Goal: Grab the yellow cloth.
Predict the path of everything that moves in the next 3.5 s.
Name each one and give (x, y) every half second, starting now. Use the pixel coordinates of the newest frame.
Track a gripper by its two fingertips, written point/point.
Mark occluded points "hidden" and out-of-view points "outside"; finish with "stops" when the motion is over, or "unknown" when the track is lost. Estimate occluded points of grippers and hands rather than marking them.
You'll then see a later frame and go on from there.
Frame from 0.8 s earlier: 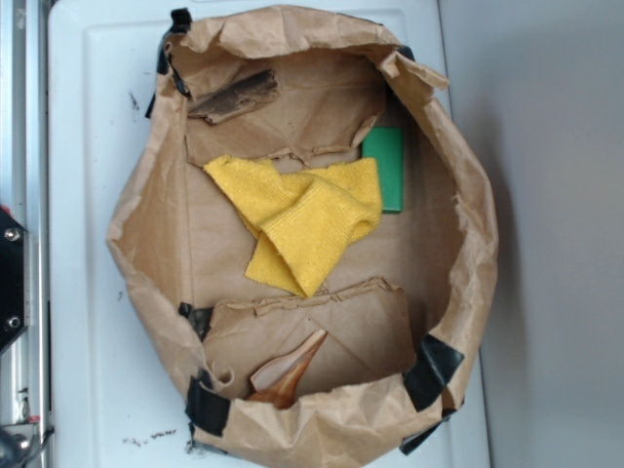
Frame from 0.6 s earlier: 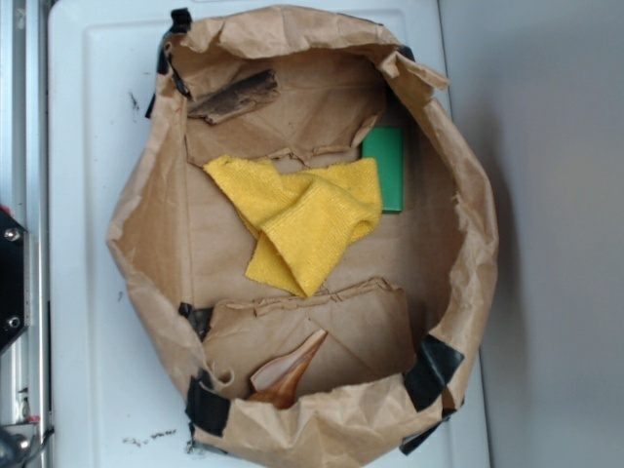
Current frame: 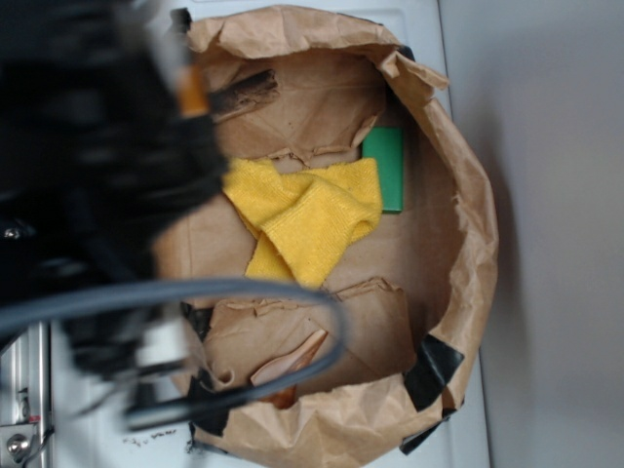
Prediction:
yellow cloth: (298, 214) (298, 214) (298, 214) (298, 214) (298, 214) (298, 214) (310, 214) (340, 213)
robot gripper: (83, 185)/(180, 175) (325, 189)/(425, 179) (314, 183)/(407, 173) (304, 177)/(389, 167) (300, 190)/(378, 183) (297, 204)/(360, 200) (310, 198)/(336, 195) (340, 187)/(358, 185)

